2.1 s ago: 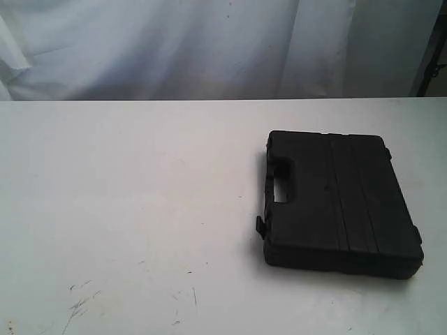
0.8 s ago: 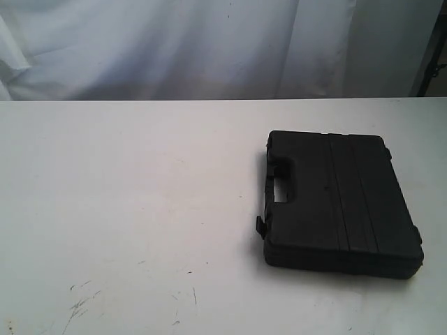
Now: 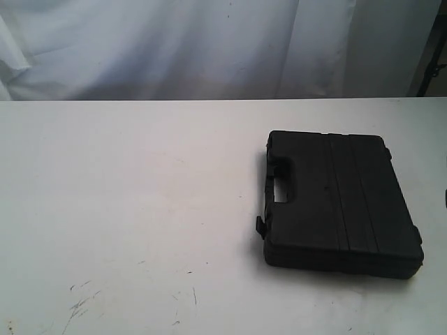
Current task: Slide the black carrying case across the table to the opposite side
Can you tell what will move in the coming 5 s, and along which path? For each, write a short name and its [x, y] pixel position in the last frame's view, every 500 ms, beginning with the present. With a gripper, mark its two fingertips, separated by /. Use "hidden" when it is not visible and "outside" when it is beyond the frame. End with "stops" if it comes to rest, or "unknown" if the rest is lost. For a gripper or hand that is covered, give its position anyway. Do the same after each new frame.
black carrying case: [338, 202] [338, 202] [338, 202] [338, 202] [338, 202] [338, 202] [338, 202] [334, 202] [313, 203] [279, 210] [260, 212]
robot's right gripper: outside [440, 171]/[440, 171] [366, 152]/[366, 152] [304, 179]/[304, 179] [281, 163]/[281, 163] [268, 177]/[286, 178] [260, 187]/[280, 188] [260, 193]/[273, 194] [245, 201]/[255, 201] [208, 206]/[218, 207] [185, 205]/[195, 207]

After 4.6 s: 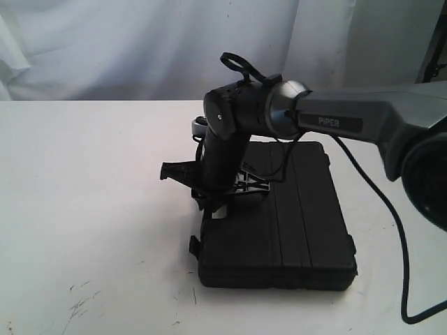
black carrying case: [272, 212] [256, 211] [241, 211] [229, 210] stops
robot's right gripper: [202, 206]/[212, 208] [177, 202]/[187, 203] [163, 202]/[173, 204] [159, 202]/[169, 204] [156, 203]/[169, 205] [152, 194]/[175, 199] [172, 165]/[174, 165] [186, 90]/[186, 90] [185, 97]/[185, 97] [242, 107]/[242, 107] [307, 77]/[307, 77]

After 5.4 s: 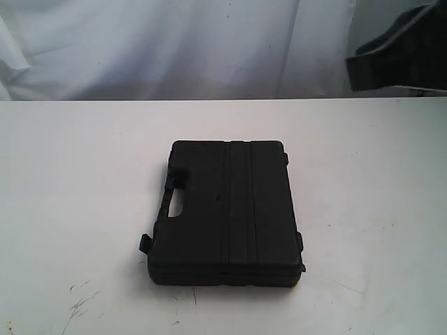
robot's right gripper: [371, 57]/[371, 57] outside outside outside outside outside stops

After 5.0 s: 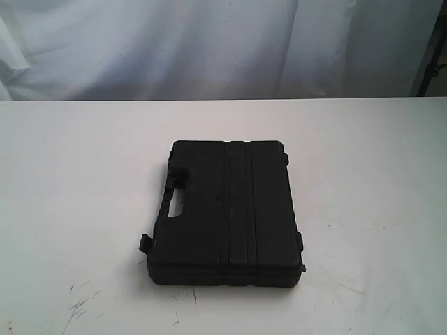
black carrying case: [228, 211] [228, 211] [228, 211] [228, 211] [228, 211] [228, 211] [228, 211] [227, 211] [223, 212] [206, 215] [177, 215]
robot's left gripper: outside outside outside [80, 118]/[80, 118] [128, 156]/[140, 155] [139, 186]/[164, 183] [152, 204]/[177, 201] [154, 208]/[179, 206] [165, 208]/[174, 207] [152, 209]/[161, 209] [122, 209]/[131, 209]

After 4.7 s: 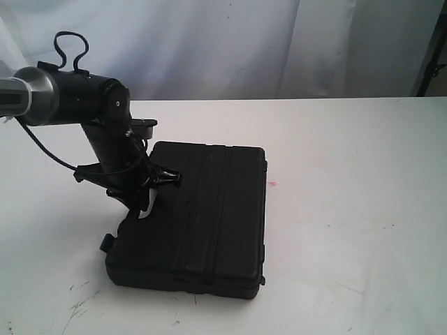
black carrying case: [195, 216] [165, 214] [135, 210] [118, 208] [105, 209] [100, 210] stops
robot's left gripper: [139, 208]/[148, 208] [106, 207]/[115, 208] [81, 206]/[90, 207] [62, 201]/[71, 202] [54, 199]/[63, 201] [45, 204]/[55, 205] [23, 179]/[60, 185] [28, 124]/[28, 124] outside outside outside

